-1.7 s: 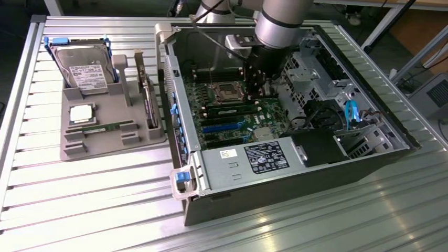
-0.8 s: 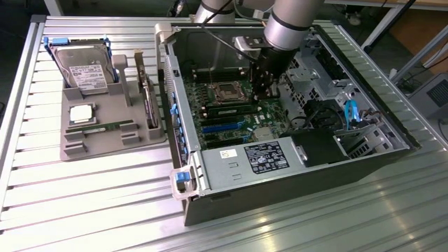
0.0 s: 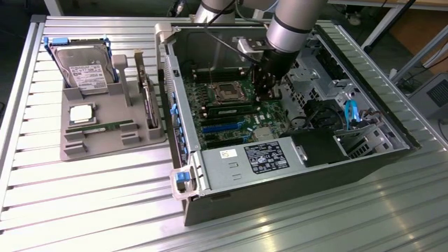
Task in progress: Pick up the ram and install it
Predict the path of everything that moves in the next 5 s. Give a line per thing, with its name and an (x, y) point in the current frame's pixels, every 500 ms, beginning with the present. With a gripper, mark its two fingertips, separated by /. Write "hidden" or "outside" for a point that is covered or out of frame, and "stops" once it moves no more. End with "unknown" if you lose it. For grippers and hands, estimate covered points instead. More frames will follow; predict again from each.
black robot gripper: (256, 104)/(256, 102) (256, 99)/(256, 97) (243, 100)/(243, 98) (231, 102)/(231, 100) (221, 104)/(221, 102) (217, 106)/(217, 103) (214, 107)/(214, 105) (222, 105)/(222, 103) (229, 103)/(229, 101) (236, 102)/(236, 99) (244, 99)/(244, 97)

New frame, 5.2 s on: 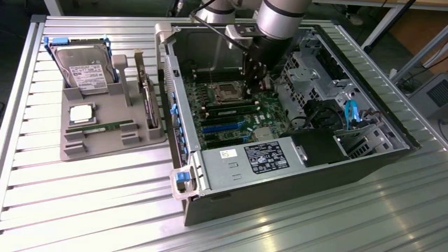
black robot gripper: (246, 97)/(246, 95) (256, 93)/(256, 91) (263, 88)/(263, 86) (269, 84)/(269, 82) stops

